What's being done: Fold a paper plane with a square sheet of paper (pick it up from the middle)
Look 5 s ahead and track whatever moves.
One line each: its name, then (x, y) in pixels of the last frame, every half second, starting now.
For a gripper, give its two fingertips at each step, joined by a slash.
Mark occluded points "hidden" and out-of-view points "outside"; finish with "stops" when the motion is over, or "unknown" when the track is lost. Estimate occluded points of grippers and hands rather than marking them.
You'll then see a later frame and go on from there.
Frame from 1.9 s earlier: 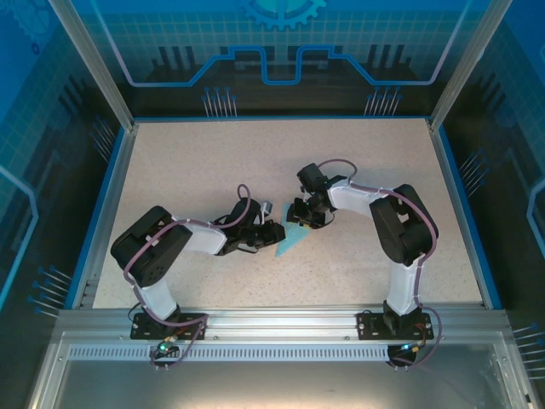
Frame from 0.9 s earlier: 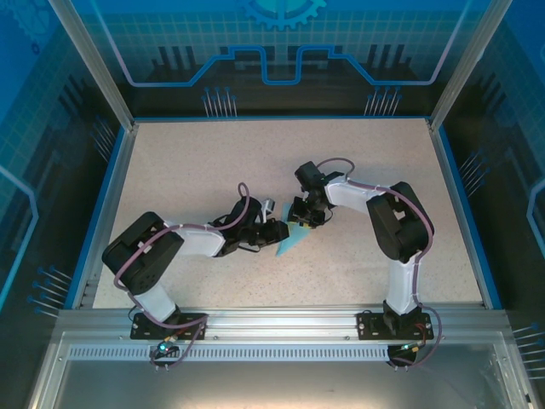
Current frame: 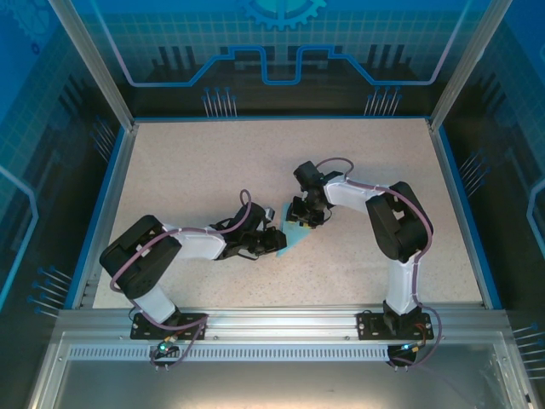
robot's right gripper: (294, 225)/(304, 229) (292, 225)/(304, 229) (292, 225)/(304, 229) (292, 226)/(304, 229) (292, 226)/(304, 229) (292, 225)/(304, 229) (290, 222)/(303, 226) (293, 217)/(304, 220) (289, 227)/(290, 228) (289, 230)/(290, 230) (288, 234)/(289, 234)

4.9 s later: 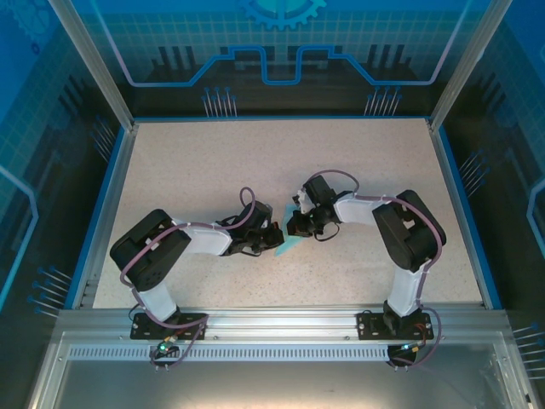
robot's right gripper: (288, 234)/(289, 234) (291, 230)/(292, 230) (294, 222)/(295, 222) (302, 207)/(303, 208) (308, 195)/(313, 196) (287, 216)/(293, 217) (285, 224)/(287, 225) stops

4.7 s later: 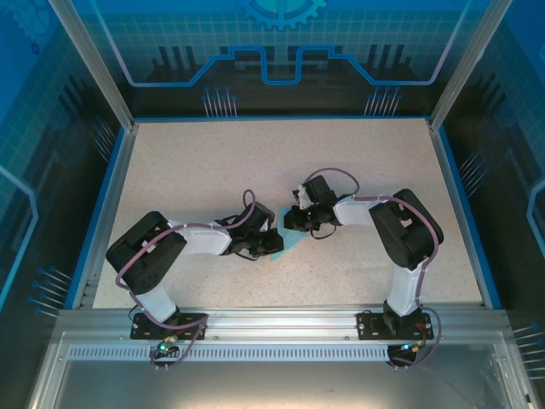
robot's left gripper: (280, 249)/(282, 248) (281, 252)/(282, 251) (280, 258)/(281, 257) (279, 260)/(280, 260) (278, 262)/(278, 262) (271, 270)/(272, 270) (280, 251)/(281, 251) (279, 252)/(280, 252) stops
robot's right gripper: (285, 226)/(287, 226) (284, 226)/(286, 226) (284, 226)/(286, 226) (284, 226)/(286, 226) (284, 226)/(286, 226) (284, 225)/(286, 226) (284, 222)/(288, 224) (284, 225)/(287, 225) (284, 231)/(286, 231) (291, 215)/(293, 215) (299, 201)/(301, 202)

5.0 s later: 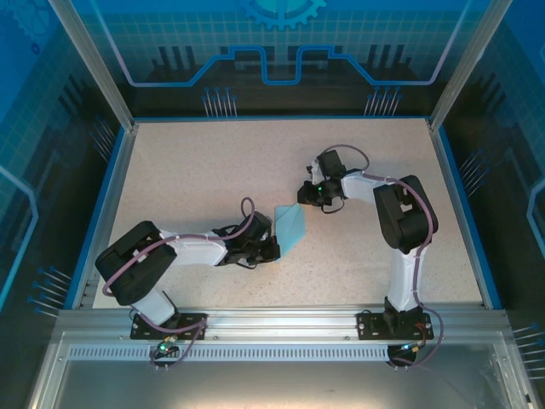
light blue folded paper: (288, 228) (287, 229) (286, 231) (287, 231) (288, 230) (288, 230) (288, 230) (286, 227) (285, 224) (257, 214) (235, 208)
robot's left gripper: (277, 255)/(277, 255) (271, 250)/(278, 248) (257, 238)/(272, 232) (257, 240)/(275, 232) (267, 243)/(283, 235) (271, 243)/(284, 235) (272, 243)/(284, 235) (280, 243)/(286, 239) (282, 238)/(283, 238) (259, 214)/(260, 214) (233, 218)/(234, 218)
robot's right gripper: (299, 201)/(301, 201) (297, 198)/(306, 199) (282, 219)/(289, 218) (281, 223)/(287, 223) (285, 220)/(291, 221) (288, 217)/(294, 218) (291, 219)/(297, 220) (291, 218)/(297, 220) (291, 212)/(297, 214) (300, 202)/(317, 205) (308, 203)/(330, 207)

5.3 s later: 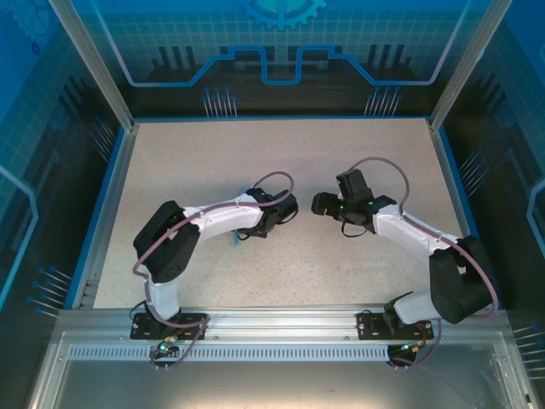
light blue folded paper: (242, 213) (255, 222) (255, 222) (255, 222) (257, 221) (263, 221) (269, 221) (270, 221) (271, 222) (272, 222) (265, 222)
robot's left gripper: (241, 225)/(242, 225) (257, 231)/(266, 233) (259, 220)/(282, 219) (218, 234)/(239, 220) (223, 233)/(242, 218) (233, 232)/(249, 218) (243, 232)/(253, 222) (253, 226)/(258, 221) (257, 223)/(261, 219) (261, 222)/(261, 222) (254, 222)/(255, 222)
robot's right gripper: (317, 205)/(340, 211) (323, 204)/(346, 212) (309, 204)/(330, 208) (254, 220)/(269, 216) (253, 229)/(262, 227) (263, 228)/(266, 227) (273, 228)/(275, 228) (275, 228)/(277, 228) (276, 228)/(278, 228) (281, 219)/(291, 218) (275, 216)/(300, 205)

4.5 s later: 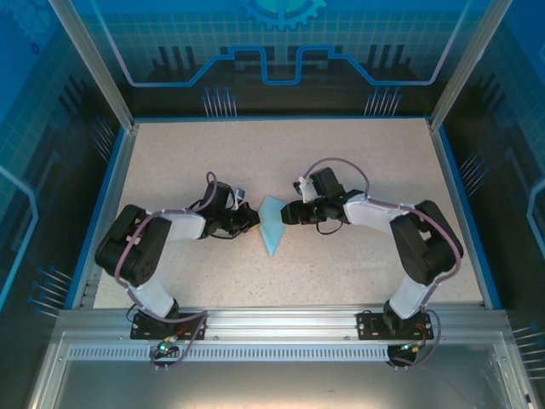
light blue folded paper: (272, 222) (265, 222) (259, 221) (253, 220) stops
robot's left gripper: (261, 222)/(261, 222) (254, 222)/(255, 222) (244, 231)/(245, 231) (244, 231)/(245, 230) (244, 232)/(246, 230) (240, 231)/(245, 225) (244, 228)/(245, 228) (246, 227)/(247, 226) (242, 229)/(246, 225) (226, 225)/(237, 213) (224, 232)/(236, 220)
robot's right gripper: (282, 218)/(292, 218) (275, 216)/(300, 205) (267, 241)/(282, 220) (256, 253)/(262, 239) (255, 250)/(258, 242) (256, 246)/(258, 243) (257, 247)/(260, 241) (251, 239)/(256, 229) (254, 233)/(255, 231) (257, 232)/(259, 230) (259, 233)/(262, 230)

